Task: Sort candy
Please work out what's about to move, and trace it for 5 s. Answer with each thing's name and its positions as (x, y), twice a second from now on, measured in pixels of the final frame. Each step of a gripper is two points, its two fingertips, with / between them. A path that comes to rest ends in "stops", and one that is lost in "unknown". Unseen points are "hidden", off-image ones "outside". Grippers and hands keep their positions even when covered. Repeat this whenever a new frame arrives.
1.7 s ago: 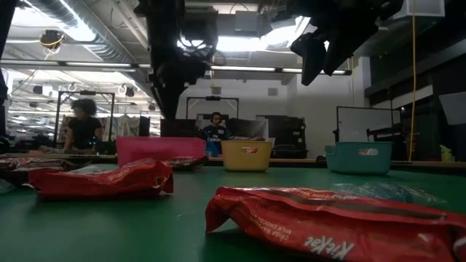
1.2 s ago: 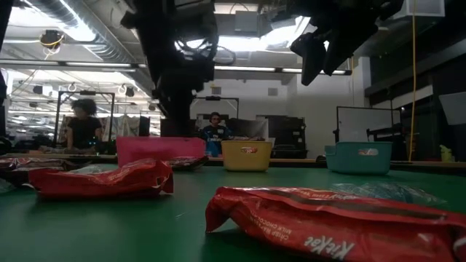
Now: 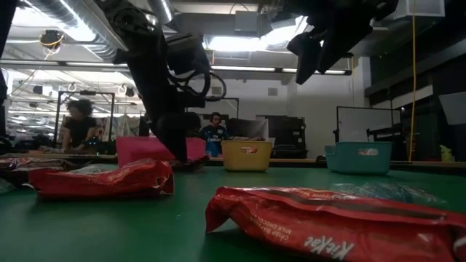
dark brown candy bag: (184, 164) (188, 165) (192, 166) (195, 167) (217, 142) (239, 118) (248, 118) (248, 136) (248, 143) stops
robot's left gripper: (180, 157)/(185, 161) (182, 163)/(187, 166) (181, 169)/(182, 171) (188, 169)/(188, 169) (200, 163)/(201, 163) (245, 113)/(246, 113) (243, 108)/(245, 108) (242, 109)/(246, 108) (248, 96)/(254, 94) (260, 76)/(266, 73) (263, 73)/(269, 69)
robot's right gripper: (320, 71)/(300, 83) (322, 85)/(302, 95) (322, 85)/(302, 95) (330, 79)/(309, 90) (347, 36)/(327, 48) (363, 22)/(345, 33) (362, 19)/(344, 30) (362, 17)/(344, 29) outside/(358, 4) (368, 17)/(342, 40) (362, 52)/(329, 85)

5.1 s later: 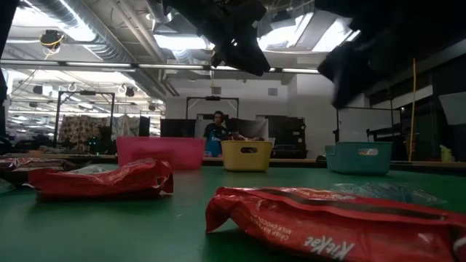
teal candy in clear wrapper: (386, 194) (386, 194) (386, 194) (384, 193) (369, 166) (340, 112) (334, 98) (342, 110) (372, 136) (379, 141) (379, 141)
robot's left gripper: (263, 73)/(269, 69) (265, 71)/(271, 66) (263, 69)/(268, 64) (205, 68)/(206, 64) (154, 87)/(151, 84) (142, 102)/(137, 99) (140, 101)/(134, 99) (140, 102)/(135, 99) (133, 103)/(127, 96) (91, 97)/(88, 83) (59, 97)/(58, 84)
robot's right gripper: (378, 66)/(337, 100) (435, 183)/(366, 182) (440, 210)/(368, 200) (439, 210)/(377, 203) (406, 174)/(384, 176) (343, 96)/(334, 97) (339, 89)/(335, 88) (351, 109)/(349, 108) (353, 109)/(348, 109) (355, 109)/(348, 109) (351, 109)/(345, 109)

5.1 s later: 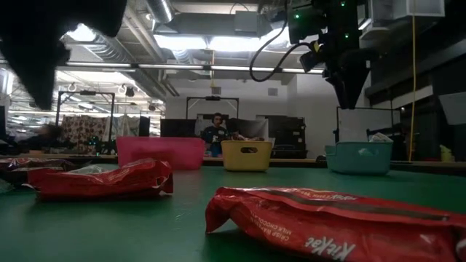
dark brown candy bag: (31, 171) (31, 171) (26, 172) (48, 158) (141, 112) (232, 88) (246, 80) (257, 131) (269, 150) (276, 163) (277, 165)
robot's left gripper: (45, 110)/(43, 100) (23, 165)/(17, 170) (30, 181)/(22, 189) (52, 174)/(49, 177) (156, 115)/(158, 115) (243, 88)/(245, 87) (253, 79)/(256, 79) (249, 97)/(255, 97) (242, 93)/(247, 93) (224, 41)/(226, 37) (220, 17)/(220, 10)
robot's right gripper: (350, 109)/(344, 109) (347, 109)/(341, 109) (347, 109)/(341, 109) (344, 101)/(337, 102) (330, 68)/(321, 75) (317, 16)/(312, 39) outside outside outside outside outside/(403, 135)

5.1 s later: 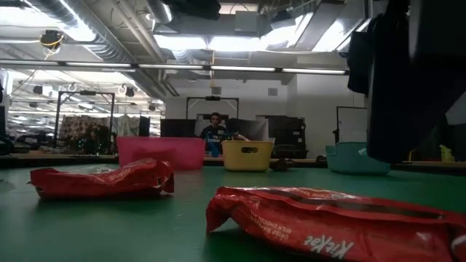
dark brown candy bag: (277, 165) (277, 165) (277, 165) (277, 165) (277, 165) (277, 165) (278, 165) (280, 165) (287, 163) (294, 151) (246, 114)
robot's right gripper: outside/(399, 146) (445, 48)/(388, 145) outside/(374, 106) (298, 64)/(296, 77) (282, 108)/(280, 106) (285, 131)/(280, 129) (288, 161)/(282, 157) (285, 166)/(281, 161) (289, 166)/(287, 165) (298, 153)/(296, 152) (252, 115)/(251, 115)

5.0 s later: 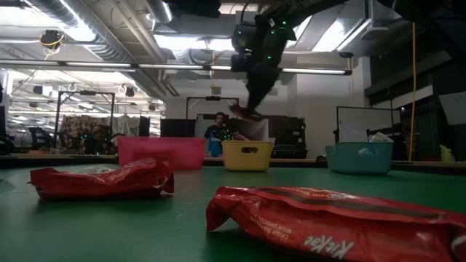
dark brown candy bag: (246, 114) (241, 129) (237, 139) stops
light green candy in clear wrapper: (92, 173) (92, 173) (92, 173) (92, 173) (92, 173) (92, 173) (95, 171) (126, 153) (157, 135) (192, 96) (212, 72)
robot's left gripper: (220, 14)/(220, 6) (220, 14)/(220, 6) (212, 25)/(212, 15) (163, 56)/(167, 40) (121, 97)/(140, 82) (55, 166)/(83, 160) (72, 189)/(100, 186) (93, 186)/(100, 186) (148, 154)/(150, 154) (194, 100)/(195, 99) (212, 81)/(213, 81)
robot's right gripper: (252, 115)/(251, 115) (238, 109)/(237, 110) (236, 108)/(236, 110) (236, 108)/(236, 110) (236, 108)/(237, 110) (236, 108)/(237, 110) (235, 107)/(236, 110) (237, 106)/(238, 111) (249, 87)/(246, 102) (248, 63)/(238, 84) (227, 57)/(220, 79)

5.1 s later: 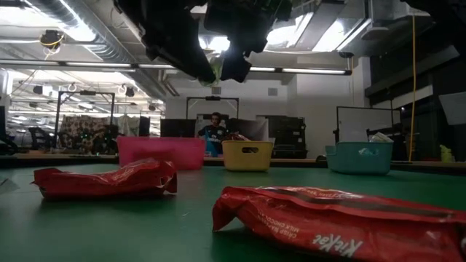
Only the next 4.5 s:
light green candy in clear wrapper: (213, 71) (213, 71) (223, 71) (264, 83) (321, 102) (348, 121) (338, 142) (337, 151) stops
robot's left gripper: (212, 81)/(213, 81) (212, 81)/(213, 81) (214, 83)/(216, 82) (213, 90)/(220, 87) (213, 90)/(220, 87) (211, 95)/(218, 92) (169, 123)/(177, 124) (161, 125)/(171, 127) (158, 136)/(168, 139) (153, 152)/(163, 156)
robot's right gripper: (229, 55)/(222, 78) (222, 54)/(217, 72) (220, 63)/(220, 64) (271, 57)/(270, 57) (316, 69)/(316, 69) (348, 116)/(348, 116) (342, 118)/(340, 119) (343, 118)/(338, 120) (341, 118)/(336, 120) (334, 118)/(329, 121)

